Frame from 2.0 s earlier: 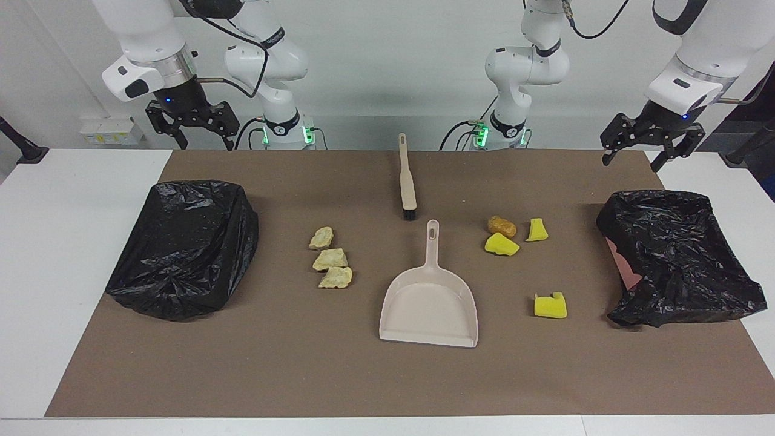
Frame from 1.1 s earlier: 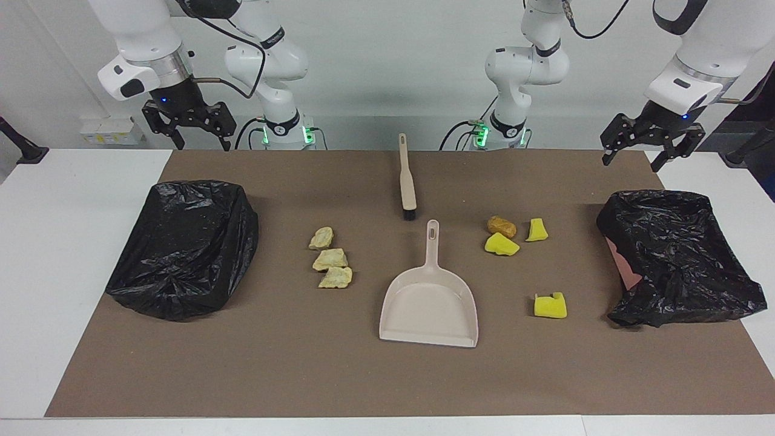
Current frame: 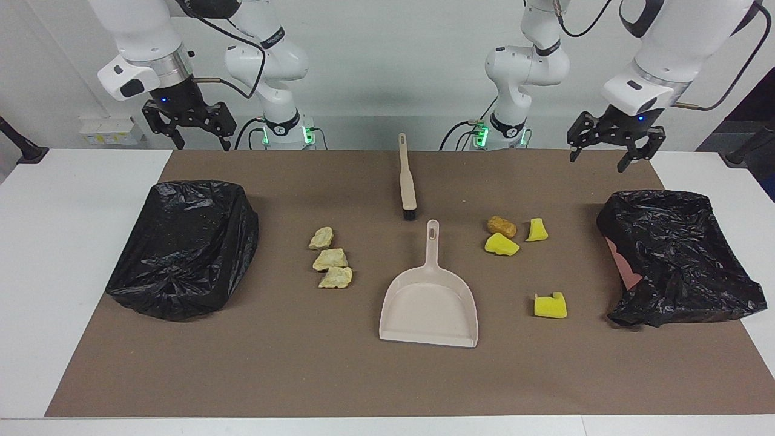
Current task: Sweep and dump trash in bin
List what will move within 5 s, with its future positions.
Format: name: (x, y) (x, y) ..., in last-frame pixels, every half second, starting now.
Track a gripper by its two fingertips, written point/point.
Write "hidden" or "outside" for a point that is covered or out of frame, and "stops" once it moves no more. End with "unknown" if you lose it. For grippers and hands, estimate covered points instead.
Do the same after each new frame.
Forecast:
beige hand brush: (407, 180) (407, 180) (407, 180) (407, 180) (407, 180) (406, 180) (404, 180) (427, 182) (469, 185) (537, 209) (586, 219)
robot's left gripper: (573, 159)/(618, 168) (496, 147)/(534, 157) (431, 141)/(464, 148) (396, 154)/(425, 160) (391, 156)/(419, 161) (393, 157)/(410, 159) (403, 158)/(410, 159) (423, 156)/(431, 156) (468, 155)/(477, 156) (525, 174)/(534, 173) (566, 185)/(576, 184)
robot's right gripper: (183, 147)/(226, 149) (182, 147)/(224, 149) (183, 147)/(225, 149) (185, 147)/(228, 148) (186, 147)/(229, 148) (186, 147)/(229, 148) (186, 147)/(229, 148) (199, 156)/(242, 155) (243, 159)/(282, 157) (330, 200)/(367, 200) (390, 238)/(427, 238)

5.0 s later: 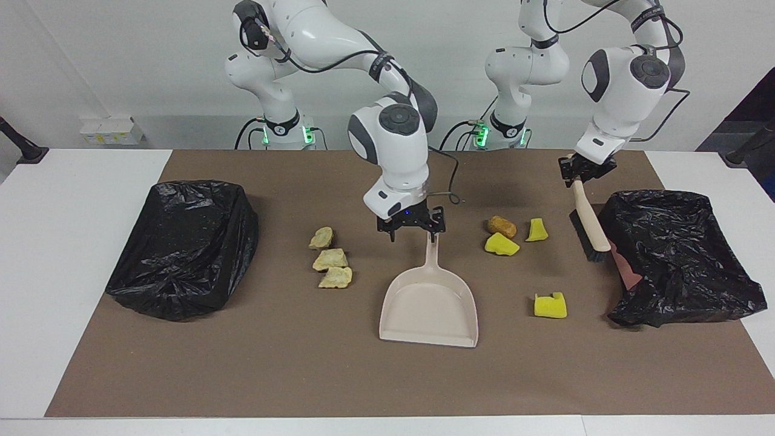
beige hand brush: (589, 219) (625, 219) (639, 224) (627, 227) (589, 217) (561, 204) (538, 199) (522, 199) (497, 202) (484, 218) (488, 227)
beige dustpan: (429, 300) (429, 300) (429, 300) (430, 299) (418, 296) (407, 282) (398, 279) (400, 280) (402, 277) (404, 263) (407, 260)
brown potato-like lump: (501, 225) (501, 225) (501, 225) (501, 225) (501, 225) (501, 225) (501, 225) (501, 226) (497, 228) (481, 243) (475, 248)
yellow sponge wedge: (501, 245) (501, 245) (501, 245) (501, 245) (501, 245) (501, 245) (501, 245) (501, 245) (498, 248) (489, 265) (487, 275)
small yellow sponge piece: (536, 230) (536, 230) (536, 230) (536, 230) (536, 230) (536, 230) (536, 230) (533, 233) (523, 239) (513, 257) (513, 272)
robot's left gripper: (568, 185)/(578, 185) (601, 189)/(610, 189) (613, 196)/(622, 195) (601, 199)/(610, 198) (564, 186)/(573, 184) (537, 177)/(545, 173) (513, 171)/(520, 168) (496, 173)/(502, 169) (464, 185)/(469, 180) (451, 202)/(455, 197) (452, 208)/(457, 204)
robot's right gripper: (394, 239)/(430, 240) (412, 249)/(446, 249) (413, 250)/(443, 250) (422, 253)/(434, 253) (404, 246)/(416, 245) (375, 239)/(386, 234) (354, 247)/(361, 239) (354, 260)/(359, 251) (358, 259)/(363, 250) (360, 251)/(362, 241) (364, 245)/(367, 236)

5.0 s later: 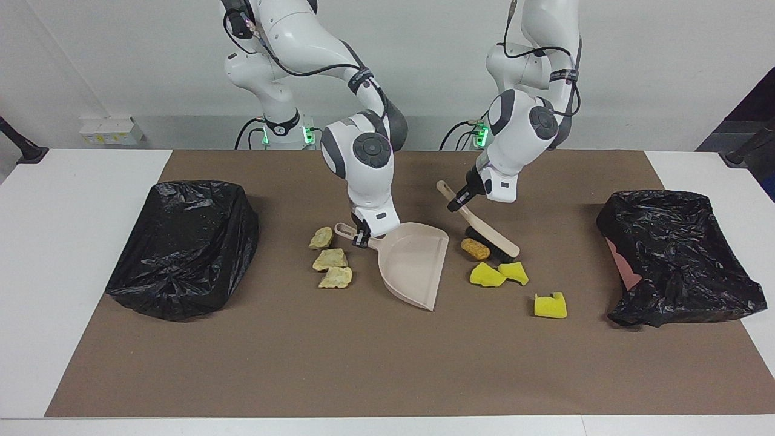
beige hand brush: (484, 228) (525, 223) (542, 227) (509, 235) (459, 231) (477, 231) (548, 248) (581, 270) (569, 276) (521, 264) (466, 244)
brown potato-like lump: (475, 248) (477, 248) (478, 248) (474, 247) (441, 251) (423, 253) stops
yellow sponge wedge: (487, 275) (487, 275) (487, 275) (469, 280) (454, 285) (456, 286) (460, 286) (460, 286) (460, 286) (448, 286) (409, 284)
small yellow sponge piece: (513, 272) (513, 272) (513, 272) (498, 280) (484, 285) (481, 286) (481, 286) (481, 286) (481, 286) (467, 283) (423, 274)
notched yellow sponge block: (550, 305) (550, 305) (550, 305) (550, 305) (550, 305) (550, 305) (550, 305) (550, 305) (539, 303) (498, 292) (440, 276)
robot's left gripper: (451, 210)/(456, 205) (495, 193)/(502, 189) (522, 196)/(530, 194) (494, 206)/(502, 204) (438, 201)/(446, 201) (449, 196)/(457, 196) (535, 212)/(544, 212) (577, 235)/(587, 235) (562, 242)/(572, 242) (516, 230)/(525, 231) (461, 212)/(470, 214)

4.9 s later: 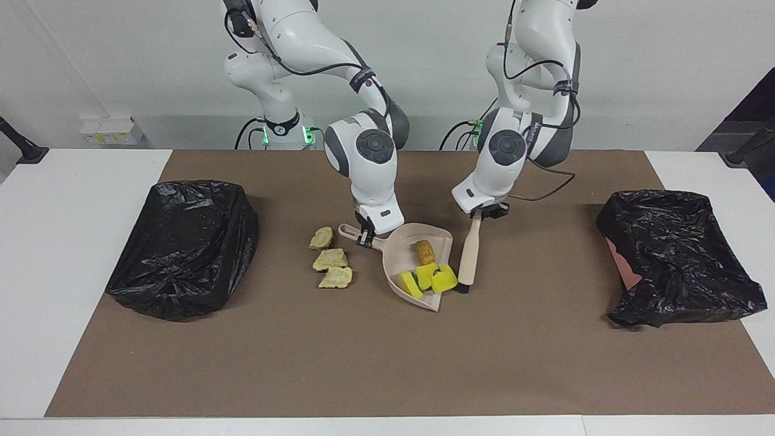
beige hand brush: (470, 247) (454, 235) (469, 233) (486, 236) (490, 238) (480, 230) (459, 205) (441, 192) (436, 188) stops
beige dustpan: (411, 260) (411, 260) (411, 260) (405, 260) (374, 248) (317, 235) (247, 227) (192, 211) (161, 206) (149, 207) (140, 206)
brown potato-like lump: (424, 252) (415, 245) (412, 242) (407, 241) (379, 228) (327, 213) (261, 206) (205, 193) (178, 189) (197, 198) (213, 208)
yellow sponge wedge: (411, 285) (403, 281) (402, 279) (396, 278) (360, 266) (295, 250) (223, 242) (171, 227) (145, 222) (147, 226) (179, 232)
small yellow sponge piece: (425, 276) (416, 268) (415, 264) (410, 261) (376, 250) (314, 235) (244, 227) (190, 212) (166, 208) (168, 211) (193, 219)
notched yellow sponge block: (443, 279) (430, 268) (427, 264) (422, 262) (390, 252) (330, 240) (260, 234) (207, 216) (182, 210) (183, 214) (208, 227)
robot's left gripper: (472, 217)/(481, 219) (446, 204)/(454, 206) (471, 200)/(479, 201) (478, 203)/(487, 203) (478, 206)/(487, 206) (468, 204)/(476, 203) (448, 183)/(456, 182) (428, 171)/(435, 170) (424, 168)/(432, 168) (419, 175)/(444, 174) (472, 193)/(505, 195)
robot's right gripper: (368, 246)/(371, 237) (368, 246)/(371, 237) (368, 246)/(371, 237) (366, 245)/(370, 236) (324, 225)/(330, 216) (269, 201)/(278, 193) (198, 189)/(209, 181) (136, 182)/(146, 174) (96, 174)/(105, 165) (87, 180)/(94, 170) (86, 180)/(91, 170)

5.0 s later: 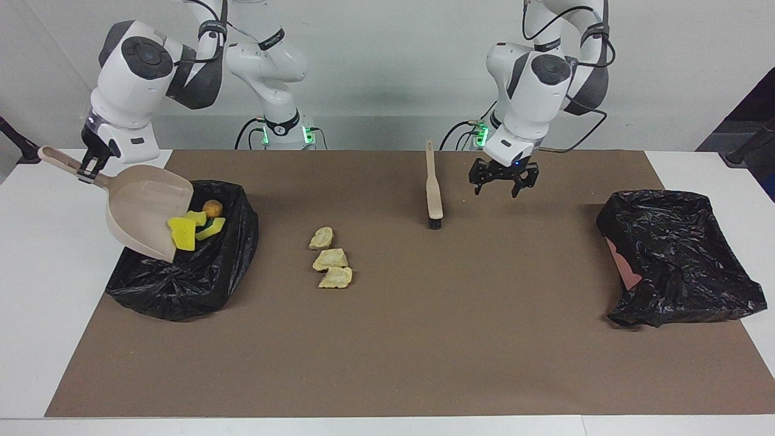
beige dustpan: (139, 206) (143, 193) (154, 169) (143, 171) (149, 174) (207, 184) (270, 208) (334, 249) (396, 285) (436, 301) (441, 302)
yellow sponge wedge: (182, 233) (189, 225) (201, 210) (186, 223) (175, 230) stops
small yellow sponge piece: (195, 219) (203, 213) (217, 204) (196, 210) (184, 212) stops
robot's left gripper: (477, 193)/(511, 195) (540, 177)/(581, 182) (593, 163)/(637, 167) (604, 166)/(648, 170) stops
robot's right gripper: (85, 180)/(91, 170) (90, 177)/(93, 166) (105, 139)/(109, 128) (93, 142)/(98, 131) (82, 136)/(88, 125) (145, 137)/(155, 129) (234, 158)/(246, 153) (322, 198)/(334, 197) (391, 235)/(403, 235) (430, 254)/(442, 254) (436, 253)/(448, 253)

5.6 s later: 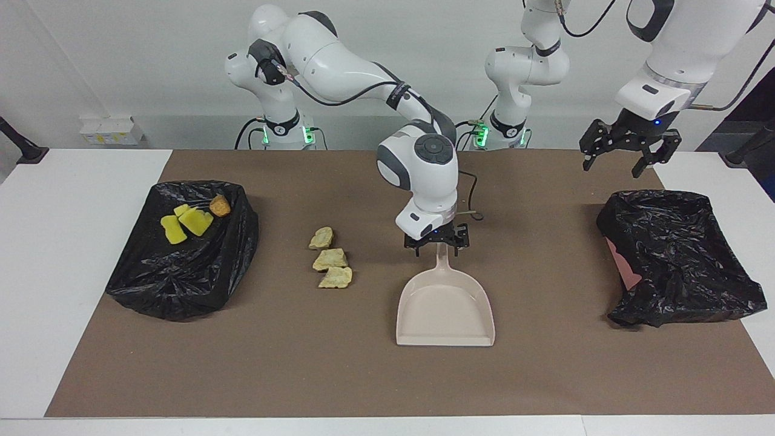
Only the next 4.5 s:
beige hand brush: hidden (432, 189) (432, 189) (432, 189) (432, 189) (432, 189) (432, 189) (430, 188) (426, 187) (393, 186)
beige dustpan: (444, 302) (444, 302) (444, 302) (444, 302) (444, 302) (444, 302) (439, 302) (444, 301) (470, 298) (489, 290)
robot's left gripper: (588, 168)/(634, 174) (570, 191)/(616, 198) (499, 228)/(541, 237) (456, 244)/(494, 249) (438, 243)/(474, 249) (430, 252)/(464, 258) (429, 253)/(448, 256) (441, 255)/(453, 257) (489, 249)/(500, 255) (526, 253)/(535, 262)
robot's right gripper: (418, 255)/(453, 255) (394, 240)/(430, 243) (405, 188)/(438, 189) (411, 164)/(440, 164) (411, 154)/(439, 154) (414, 157)/(441, 155) (415, 159)/(437, 158) (422, 160)/(430, 159) (418, 157)/(425, 156) (394, 148)/(402, 149)

